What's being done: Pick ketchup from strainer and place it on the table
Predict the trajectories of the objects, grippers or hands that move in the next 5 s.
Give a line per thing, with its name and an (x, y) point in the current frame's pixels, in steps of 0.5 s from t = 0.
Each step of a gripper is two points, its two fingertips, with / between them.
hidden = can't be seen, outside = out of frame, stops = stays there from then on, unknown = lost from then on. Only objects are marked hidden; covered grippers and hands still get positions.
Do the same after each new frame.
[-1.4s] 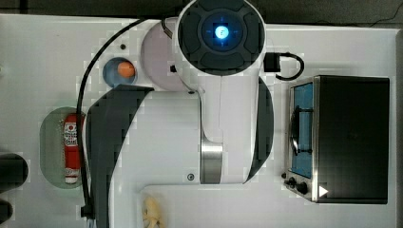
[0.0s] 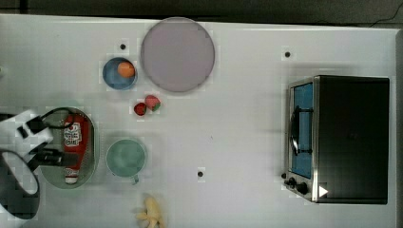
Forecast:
red ketchup bottle: (75, 147) (75, 147) (75, 147) (75, 148) (74, 149) (74, 149) (70, 135) (107, 123) (182, 131) hidden hidden
gripper: (70, 157)/(34, 151) (60, 152)/(25, 154) (80, 159)/(50, 161) (92, 155)/(64, 154) (91, 148)/(67, 147) (83, 149)/(64, 149) (69, 137)/(46, 133) (114, 119)/(92, 110) (202, 117)/(187, 101) (228, 133)/(216, 117) (219, 148)/(202, 128)

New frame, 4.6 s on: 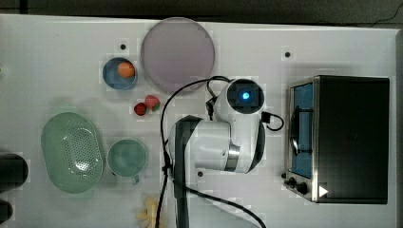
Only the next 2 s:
gripper: (227, 134)/(215, 118) (218, 147)/(200, 127) (224, 116)/(200, 90) (222, 110)/(191, 77) (224, 114)/(194, 82)

